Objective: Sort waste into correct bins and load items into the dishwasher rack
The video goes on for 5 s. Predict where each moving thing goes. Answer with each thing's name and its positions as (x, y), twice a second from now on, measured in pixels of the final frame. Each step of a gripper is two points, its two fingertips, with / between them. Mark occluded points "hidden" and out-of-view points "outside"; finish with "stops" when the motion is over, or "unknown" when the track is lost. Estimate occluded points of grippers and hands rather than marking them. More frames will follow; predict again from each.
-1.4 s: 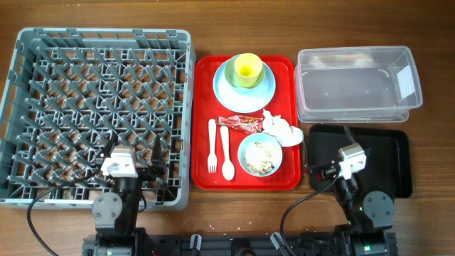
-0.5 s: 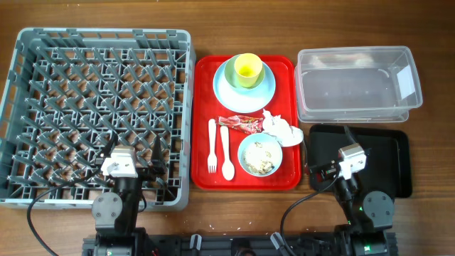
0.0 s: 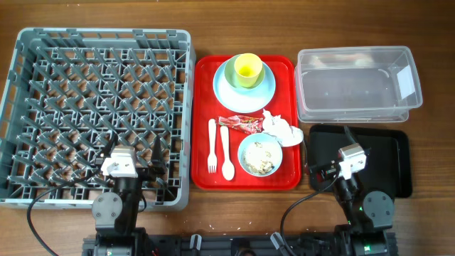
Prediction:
robot's left gripper: (117, 135)/(156, 136) (117, 135)/(156, 136) (117, 135)/(156, 136) (106, 132)/(151, 139) (174, 92)/(191, 89) (212, 116)/(217, 115) (209, 144)/(216, 143) (210, 148)/(215, 148) (214, 145)/(214, 145) (202, 105)/(202, 105) (167, 101)/(167, 101)

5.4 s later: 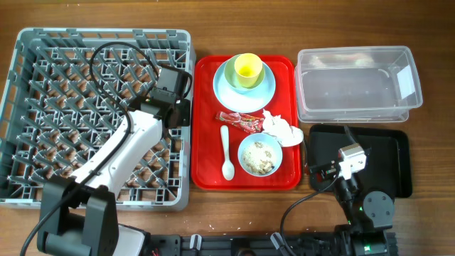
white plastic spoon: (227, 153) (227, 153) (227, 153) (227, 153) (227, 153) (227, 153) (227, 153) (212, 145) (188, 132) (165, 119) (154, 114)
robot's left gripper: (172, 112)/(172, 112) (162, 108)/(174, 108) (176, 115)/(209, 111) (208, 133)/(223, 132) (214, 145)/(225, 143) (226, 153)/(236, 152) (220, 150)/(229, 150) (223, 153)/(224, 153) (212, 109)/(212, 109) (147, 107)/(147, 107) (150, 113)/(156, 113)

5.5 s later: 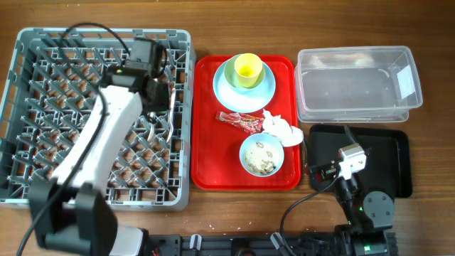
robot's left gripper: (141, 102)/(157, 102) (144, 115)/(181, 107) (210, 139)/(246, 148) (75, 161)/(110, 132) (69, 168)/(103, 137) stops
robot's right gripper: (305, 139)/(343, 126) (305, 139)/(343, 126) (305, 139)/(343, 126) (305, 139)/(343, 126) (305, 139)/(343, 126) (305, 139)/(344, 126) (296, 147)/(329, 129) (302, 121)/(337, 115) (313, 144)/(323, 146) (311, 146)/(318, 147) (309, 145)/(314, 145)

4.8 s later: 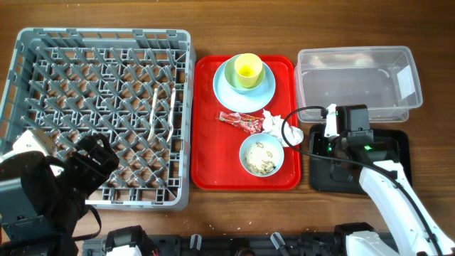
light blue bowl: (262, 154) (262, 154) (262, 154) (262, 154) (262, 154) (262, 154) (262, 154) hidden hidden (264, 154) (275, 147)
robot's right gripper: (312, 143)/(317, 144) (306, 147)/(311, 147) (308, 147)/(308, 147) (305, 146)/(307, 146) (303, 147)/(306, 147) (304, 128)/(311, 128) (241, 151)/(249, 146) (238, 152)/(247, 148) (242, 162)/(250, 158) (248, 166)/(251, 165) (251, 167)/(252, 167)

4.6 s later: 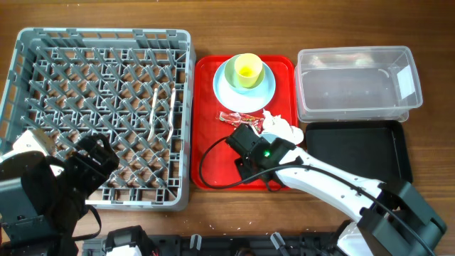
light blue bowl: (264, 154) (279, 145) (295, 135) (344, 119) (353, 137) (353, 133) (352, 130) (354, 128) (337, 110) (283, 124) (249, 148)
rice and food scraps: hidden hidden hidden (349, 129) (360, 159) (353, 158) (348, 157) stops
robot's right gripper: (249, 167)/(252, 165) (253, 167)/(253, 167) (273, 146)/(273, 146) (332, 116)/(333, 116) (353, 131)/(353, 131) (359, 126)/(359, 126) (361, 125)/(361, 125) (364, 121)/(364, 121) (364, 95)/(364, 95) (249, 107)/(249, 107) (235, 159)/(235, 159)

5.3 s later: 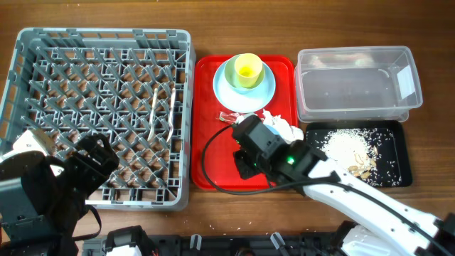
light blue bowl: (262, 146) (262, 153) (262, 155) (262, 156) (241, 166) stops
large crumpled white napkin: (285, 132) (285, 132) (285, 132) (285, 132) (285, 132) (285, 132) hidden (277, 142) hidden hidden (343, 93)
small crumpled white napkin: (269, 125) (269, 125) (269, 125) (269, 125) (269, 125) (269, 125) hidden (261, 133) stops
robot's right gripper: (243, 155)/(243, 155) (245, 163)/(246, 163) (237, 155)/(252, 147) (284, 150)/(284, 150) (259, 163)/(263, 162) (269, 129)/(295, 121) (269, 137)/(289, 130) (272, 136)/(273, 136) (347, 69)/(349, 69) (308, 71)/(334, 74) (247, 134)/(271, 132)

